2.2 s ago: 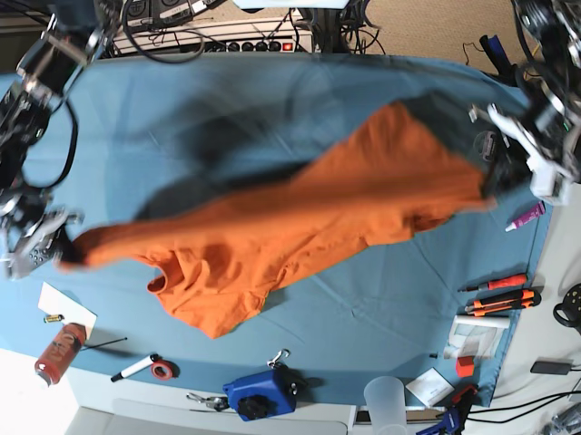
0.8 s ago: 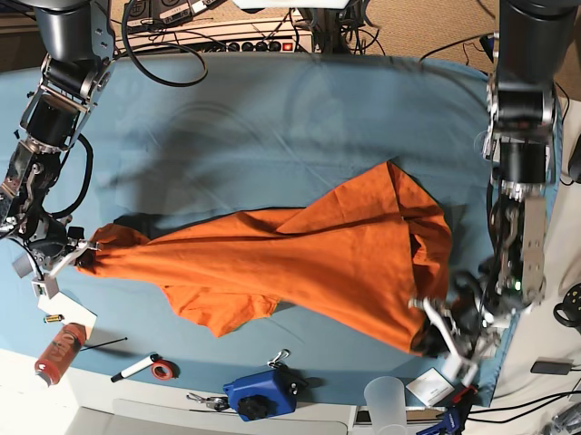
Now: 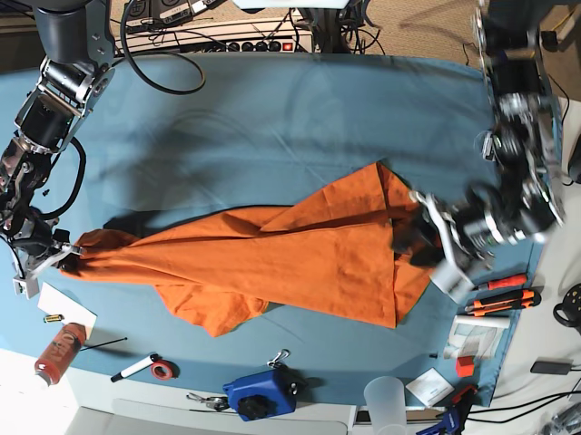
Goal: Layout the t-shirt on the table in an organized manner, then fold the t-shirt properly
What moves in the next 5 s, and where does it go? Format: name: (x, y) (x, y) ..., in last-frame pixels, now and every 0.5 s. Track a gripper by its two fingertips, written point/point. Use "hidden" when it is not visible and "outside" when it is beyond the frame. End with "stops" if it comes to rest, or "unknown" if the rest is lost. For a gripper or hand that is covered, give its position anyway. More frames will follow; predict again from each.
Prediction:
orange t-shirt: (286, 256) (288, 256) (289, 256) (289, 256) (289, 256) (289, 256) (268, 269) (254, 321) (249, 369) (244, 355) (246, 336)
robot's left gripper: (413, 266)/(396, 253) (378, 245)/(365, 225) (396, 250)/(382, 233) (395, 253)/(384, 241) (369, 246)/(359, 229) (370, 239)/(367, 235) (374, 290)/(373, 288) (400, 403)/(398, 403) outside outside (433, 340)/(431, 340)
robot's right gripper: (78, 258)/(77, 258) (80, 259)/(79, 259) (80, 259)/(79, 258) (80, 258)/(79, 258) (80, 258)/(79, 258) (80, 258)/(79, 258) (83, 268)/(82, 268) (40, 363)/(39, 363) outside (40, 421)/(39, 421) (81, 351)/(81, 351)

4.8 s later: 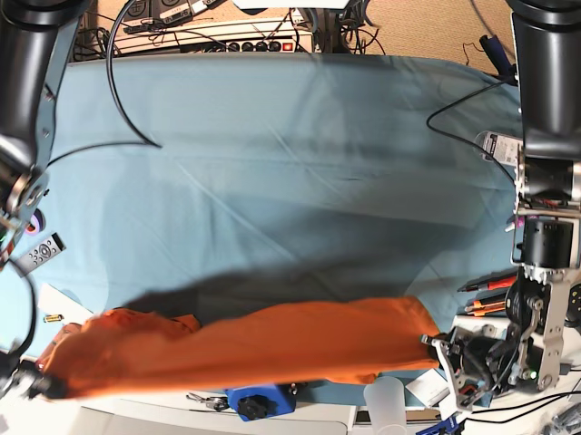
orange t-shirt: (241, 346) (254, 320) (263, 292) (263, 247) (259, 227) (257, 221) (256, 219) (256, 219) (265, 211) (276, 198) (280, 208)
robot's left gripper: (432, 358)/(430, 357) (434, 316)/(432, 316) (424, 222)/(423, 221) (432, 147)/(431, 146) (443, 121)/(441, 120) (464, 101)/(463, 100) (446, 130)/(428, 115) (431, 142)/(418, 126) (446, 124)/(444, 123) (463, 90)/(461, 88) (451, 134)/(449, 133)
robot's right gripper: (63, 394)/(63, 394) (86, 324)/(86, 323) (88, 250)/(87, 250) (109, 153)/(108, 153) (117, 108)/(116, 108) (121, 94)/(120, 94) (121, 94)/(120, 94) (121, 94)/(120, 94) (119, 112)/(118, 112) (129, 81)/(128, 81) (118, 130)/(117, 130)

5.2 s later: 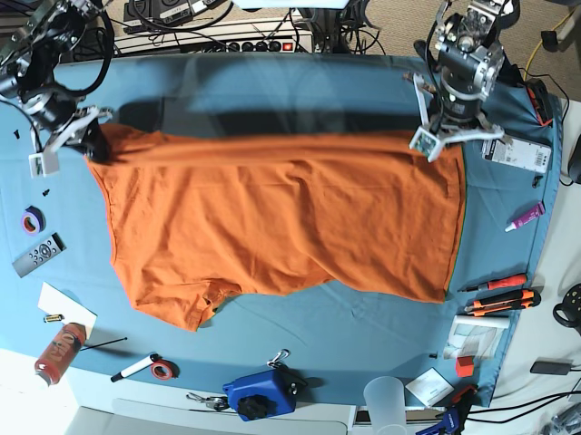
orange t-shirt: (280, 217) (280, 223) (280, 227) (278, 228) stops
robot's left gripper: (447, 150)/(445, 148) (443, 181)/(441, 180) (449, 207)/(447, 205) (442, 219)/(441, 217) (444, 234)/(442, 232) (485, 248)/(464, 241) (490, 181)/(466, 175) (551, 149)/(528, 147) (542, 155)/(519, 153) (472, 173)/(450, 168) (461, 181)/(441, 180)
robot's right gripper: (110, 147)/(109, 147) (113, 161)/(112, 161) (128, 193)/(127, 193) (139, 210)/(138, 210) (134, 225)/(133, 225) (132, 239)/(122, 239) (68, 205)/(58, 203) (94, 158)/(82, 153) (107, 183)/(97, 178) (131, 181)/(119, 178) (131, 178)/(119, 175)

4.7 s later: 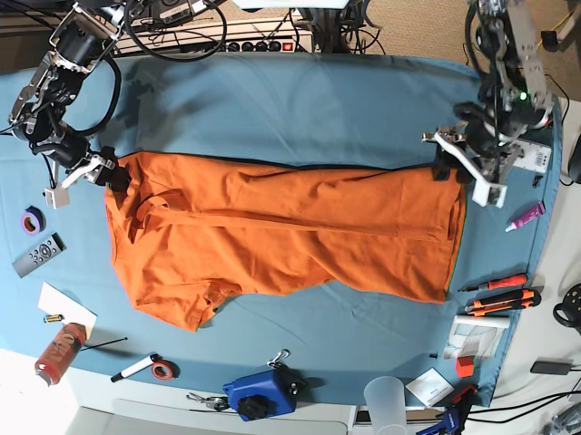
orange t-shirt: (277, 231) (277, 231) (272, 230) (260, 225) (257, 202) (254, 179) (252, 177) (251, 176) stops
robot's left gripper: (460, 186)/(439, 184) (453, 184)/(452, 184) (459, 197)/(457, 197) (449, 179)/(447, 179) (450, 139)/(448, 139) (459, 116)/(458, 116) (489, 111)/(475, 110) (492, 151)/(477, 149) (452, 182)/(437, 178) stops
robot's right gripper: (132, 179)/(119, 176) (126, 174)/(124, 174) (96, 168)/(95, 168) (73, 172)/(72, 171) (81, 134)/(80, 133) (57, 135)/(57, 135) (33, 144)/(27, 141) (32, 191)/(23, 188) (87, 256)/(74, 257) (108, 233)/(106, 233) (89, 214)/(88, 215)

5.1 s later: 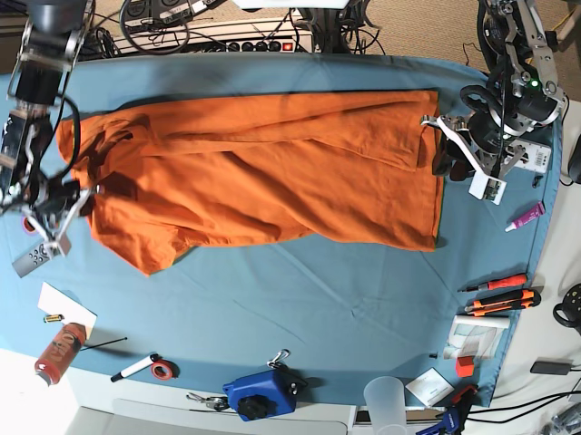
robot's left gripper: (453, 182)/(437, 178) (453, 182)/(437, 177) (495, 183)/(479, 182) (493, 185)/(478, 183) (494, 188)/(478, 187) (494, 188)/(478, 187) (492, 189)/(477, 188) (493, 190)/(477, 189) (492, 190)/(477, 189) (475, 193)/(460, 190) (475, 193)/(459, 190)
robot's right gripper: (91, 202)/(89, 202) (78, 169)/(72, 171) (73, 224)/(60, 226) (110, 230)/(97, 235) (120, 230)/(120, 231) (91, 259)/(91, 259) (119, 234)/(106, 240) (126, 225)/(116, 231) (105, 228)/(105, 228) (89, 252)/(89, 252) (113, 241)/(97, 247)

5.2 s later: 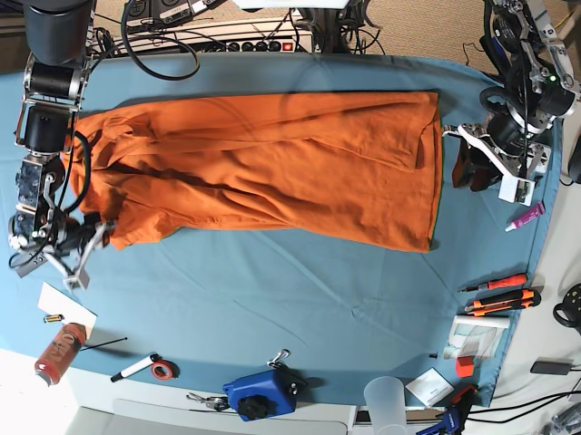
orange t-shirt: (257, 165) (257, 165) (256, 165) (253, 169) (247, 173) (247, 173) (247, 173) (247, 194) (247, 207) stops
robot's left gripper: (475, 193)/(459, 190) (472, 194)/(456, 191) (472, 194)/(457, 191) (441, 194)/(426, 189) (397, 252)/(382, 243) (408, 276)/(391, 263) (408, 262)/(391, 252) (408, 262)/(405, 262) (429, 292)/(427, 292) (408, 272)/(406, 272) (409, 241)/(407, 240)
robot's right gripper: (109, 233)/(93, 238) (124, 215)/(110, 217) (119, 211)/(118, 211) (102, 246)/(101, 246) (85, 252)/(84, 252) (85, 249)/(84, 249) (85, 246)/(84, 246) (86, 268)/(85, 268) (75, 303)/(74, 303) (93, 280)/(92, 280) (76, 224)/(76, 224)

